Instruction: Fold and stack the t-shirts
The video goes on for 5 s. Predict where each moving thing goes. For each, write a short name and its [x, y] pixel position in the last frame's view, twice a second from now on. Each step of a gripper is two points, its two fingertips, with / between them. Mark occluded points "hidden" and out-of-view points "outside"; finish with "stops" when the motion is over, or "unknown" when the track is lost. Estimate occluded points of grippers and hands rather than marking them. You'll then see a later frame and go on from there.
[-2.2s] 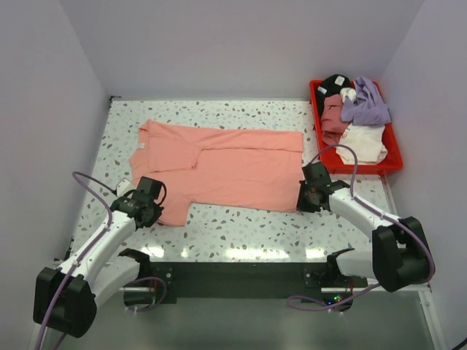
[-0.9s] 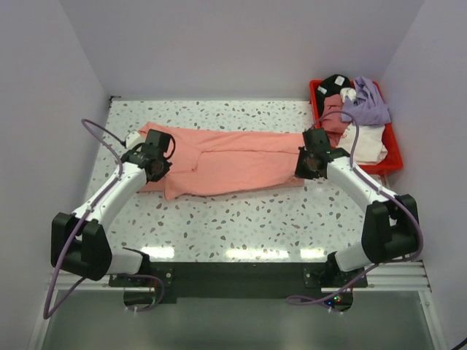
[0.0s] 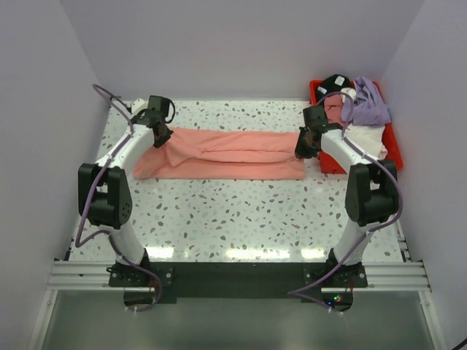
robot's left gripper: [162, 140]/[162, 140] [156, 133]/[175, 121] [161, 162]/[178, 151] [170, 160]/[177, 155] [173, 161]/[174, 160] [174, 155]/[174, 155] [179, 142]/[179, 142] [179, 132]/[190, 127] [166, 143]/[187, 134] [170, 149]/[190, 140] [168, 116]/[187, 107]
robot's right gripper: [298, 156]/[299, 157] [288, 141]/[306, 146] [265, 157]/[287, 158] [266, 159]/[288, 160] [267, 159]/[289, 160] stops

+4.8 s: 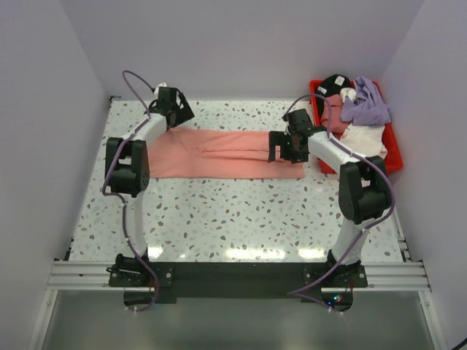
salmon pink t-shirt: [220, 154] [220, 154] [220, 154] [220, 153] [220, 151] [220, 151] [220, 152] [228, 169] [225, 176] [228, 171] [228, 171]
robot's left gripper: [171, 126]/[190, 116] [163, 125]/[183, 116] [156, 160]/[176, 149] [151, 168]/[170, 156] [148, 169]/[167, 157] [148, 166]/[168, 154] [164, 148]/[182, 137] [202, 121]/[221, 113] [223, 121]/[241, 115] [232, 117]/[249, 110] [213, 104]/[235, 98]
robot's right gripper: [269, 161]/[292, 162] [270, 160]/[292, 161] [265, 158]/[286, 159] [259, 156]/[280, 158] [263, 134]/[284, 137] [266, 125]/[287, 126] [264, 134]/[284, 135] [246, 207]/[268, 205] [229, 245]/[249, 236] [231, 234]/[251, 224] [243, 223]/[266, 214]

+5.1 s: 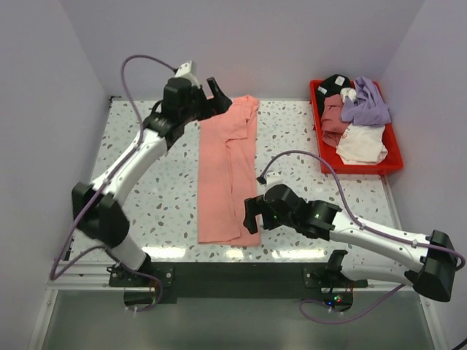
salmon pink t-shirt: [228, 171] [228, 171] [228, 171] [228, 171] [228, 171] [227, 173] [225, 175] [228, 168] [228, 156] [228, 153] [228, 151]
robot's left gripper: [209, 108]/[231, 102] [188, 218]/[211, 216] [194, 239]/[208, 239] [200, 239]/[201, 239] [200, 239]/[201, 239] [195, 243]/[195, 243] [193, 246]/[193, 246] [202, 223]/[202, 223] [202, 182]/[202, 182] [199, 161]/[199, 161] [201, 157]/[201, 157]
robot's right gripper: [243, 223]/[266, 214] [248, 233]/[270, 222] [249, 241]/[271, 231] [249, 245]/[270, 236] [252, 245]/[256, 243] [256, 246]/[256, 246] [252, 251]/[252, 251] [251, 228]/[251, 227] [252, 185]/[253, 185] [251, 162]/[251, 162] [250, 158]/[251, 158]

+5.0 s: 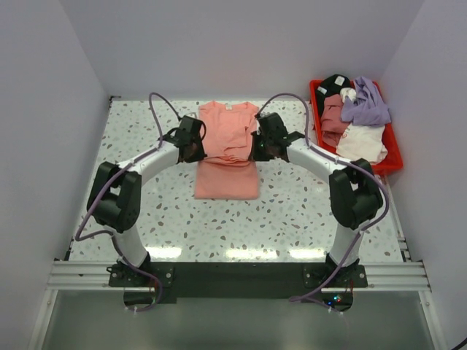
salmon pink t-shirt: [228, 151] [228, 151] [228, 151] [228, 151] [228, 151] [227, 151] [227, 152] [227, 152] [227, 158] [229, 177] [226, 191]
robot's left gripper: [201, 157]/[201, 157] [189, 158]/[211, 153] [180, 173]/[203, 166] [185, 196]/[203, 191] [191, 197]/[199, 195] [197, 195]/[197, 195] [197, 197]/[197, 197] [197, 197]/[197, 197] [194, 197]/[194, 197] [181, 191]/[181, 191] [174, 186]/[174, 186]
robot's right gripper: [251, 159]/[251, 159] [241, 154]/[260, 155] [238, 169]/[259, 167] [245, 192]/[265, 191] [246, 192]/[266, 191] [247, 192]/[267, 191] [247, 202]/[260, 199] [252, 199]/[257, 197] [252, 202]/[253, 202] [254, 218]/[254, 218] [252, 229]/[252, 229]

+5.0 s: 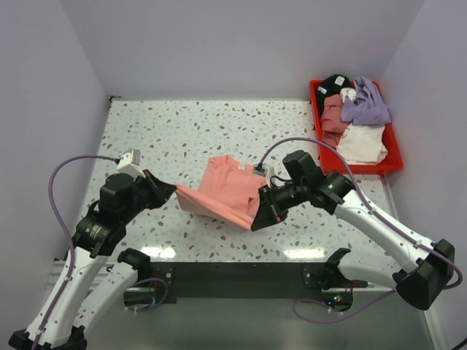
salmon pink t-shirt: [225, 192] [225, 194] [227, 194] [229, 189] [230, 185] [231, 182] stops
robot's left gripper: [174, 186]/[174, 186] [178, 181]/[178, 181] [189, 166]/[189, 166] [197, 153]/[197, 153] [204, 147]/[204, 147] [204, 145]/[212, 142] [196, 147]/[218, 141] [206, 159]/[228, 154] [205, 172]/[226, 167] [195, 171]/[217, 166] [175, 178]/[198, 171]
robot's right gripper: [252, 229]/[252, 229] [254, 223]/[254, 222] [260, 204]/[260, 204] [266, 188]/[266, 188] [268, 179]/[268, 179] [268, 169]/[273, 171] [254, 168]/[272, 171] [232, 187]/[249, 188] [238, 188]/[257, 189] [248, 178]/[269, 176] [260, 184]/[277, 185]

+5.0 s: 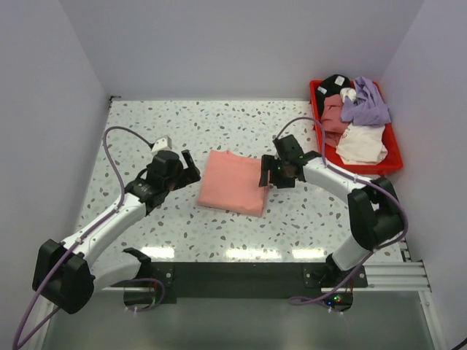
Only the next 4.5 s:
salmon pink t-shirt: [234, 183] [234, 183] [233, 183] [233, 183] [233, 183] [259, 192] [296, 199] [325, 203] [339, 203] [339, 203]
robot's left gripper: [175, 179]/[198, 171] [175, 181]/[198, 174] [176, 182]/[199, 175] [186, 191]/[208, 186] [193, 184]/[212, 180] [194, 181]/[214, 177] [191, 175]/[213, 172] [188, 173]/[211, 170] [185, 173]/[207, 169] [180, 174]/[203, 169]
robot's right gripper: [260, 185]/[277, 186] [259, 190]/[270, 191] [258, 191]/[261, 191] [259, 190]/[261, 190] [259, 190]/[261, 190] [286, 199]/[289, 199] [327, 204]/[329, 204] [353, 197]/[355, 196] [359, 197]/[379, 190] [359, 163]/[390, 167]

